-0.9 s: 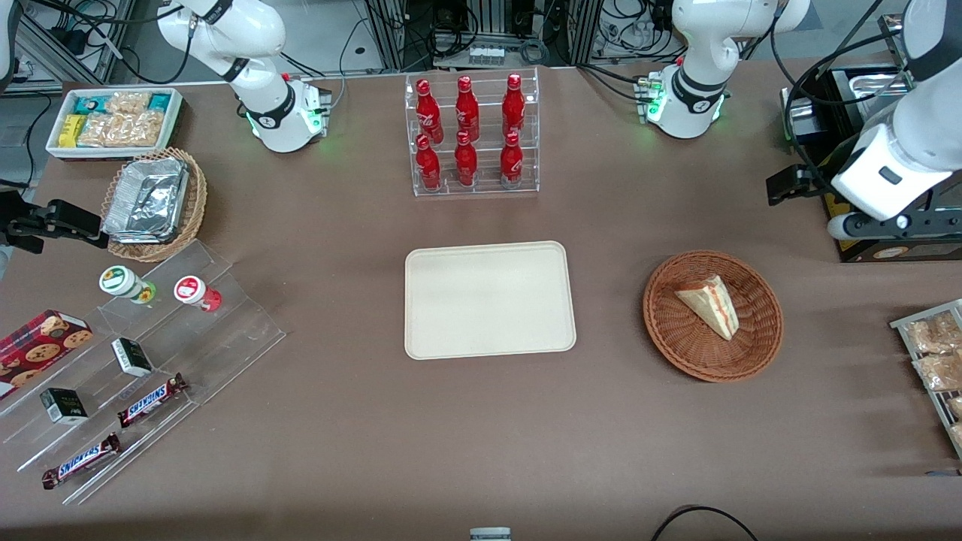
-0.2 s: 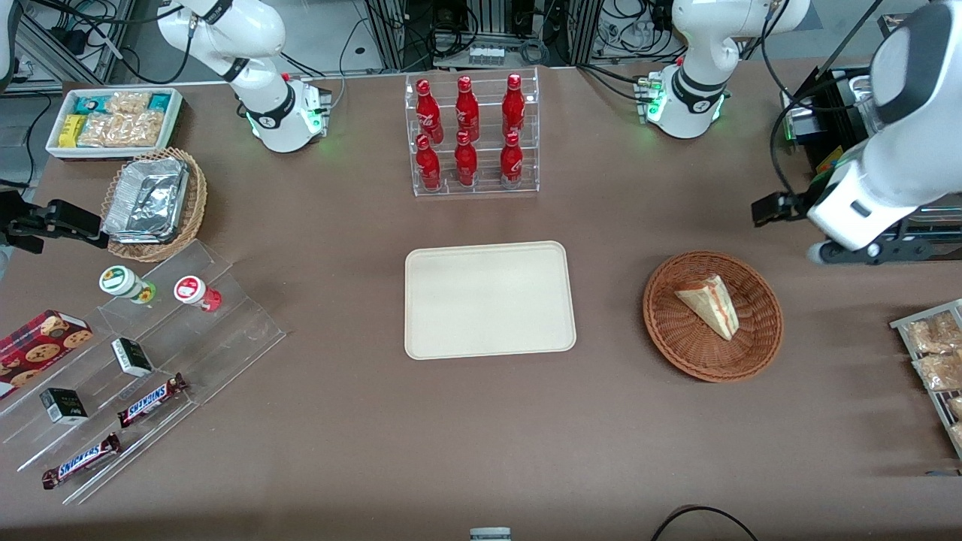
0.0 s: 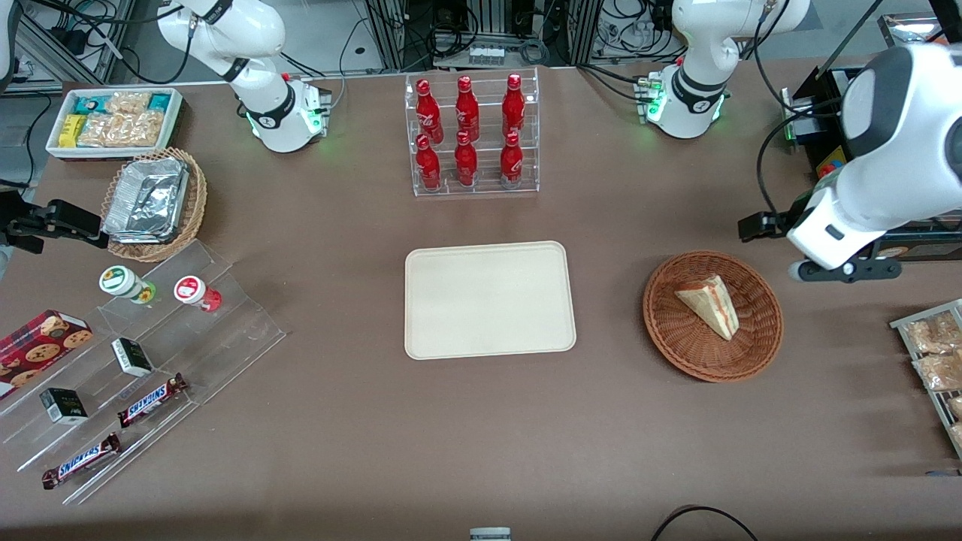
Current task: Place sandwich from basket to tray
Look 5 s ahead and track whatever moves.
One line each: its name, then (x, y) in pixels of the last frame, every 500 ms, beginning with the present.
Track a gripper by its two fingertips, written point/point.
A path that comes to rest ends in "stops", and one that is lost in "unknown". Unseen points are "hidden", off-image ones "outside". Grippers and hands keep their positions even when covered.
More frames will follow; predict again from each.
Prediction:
wrapped triangular sandwich: (709, 305) (709, 305) (709, 305) (709, 305) (709, 305) (709, 305) (709, 305) (705, 301) (647, 297) (576, 296) (525, 295)
gripper: (746, 236)/(801, 233) (726, 263)/(775, 261) (718, 284)/(761, 275) (711, 308)/(745, 283) (705, 308)/(736, 282) (700, 304)/(727, 277) (700, 303)/(715, 287) (704, 292)/(712, 284) (646, 280)/(652, 277) (566, 268)/(574, 267) (516, 276)/(523, 275)

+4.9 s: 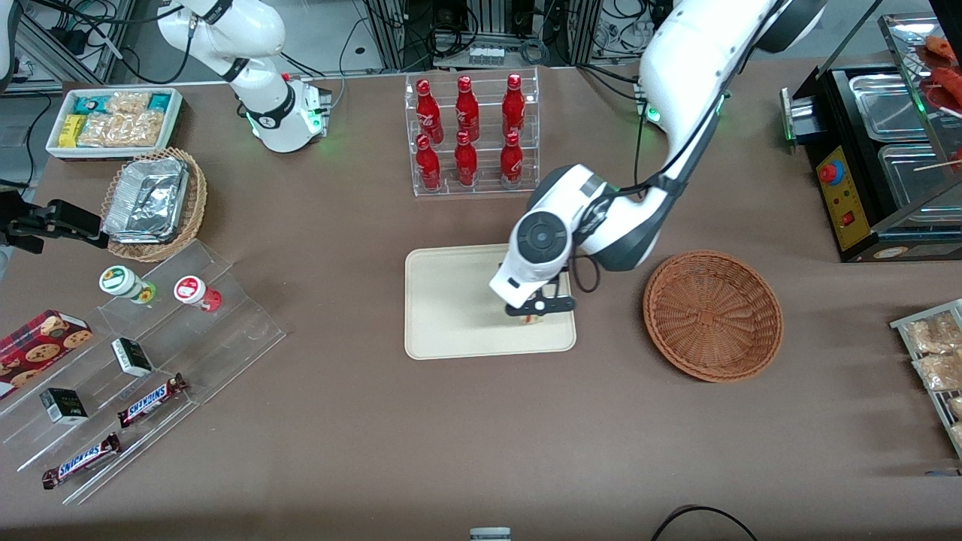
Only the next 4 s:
wrapped triangular sandwich: (531, 295) (510, 297) (498, 300) stops
gripper: (528, 275)/(535, 274) (498, 280)/(505, 279) (494, 283)/(501, 282) (490, 286)/(505, 283) (475, 289)/(515, 281) (484, 271)/(529, 264) (561, 275)/(612, 272) (655, 280)/(709, 280) (702, 263)/(758, 262)

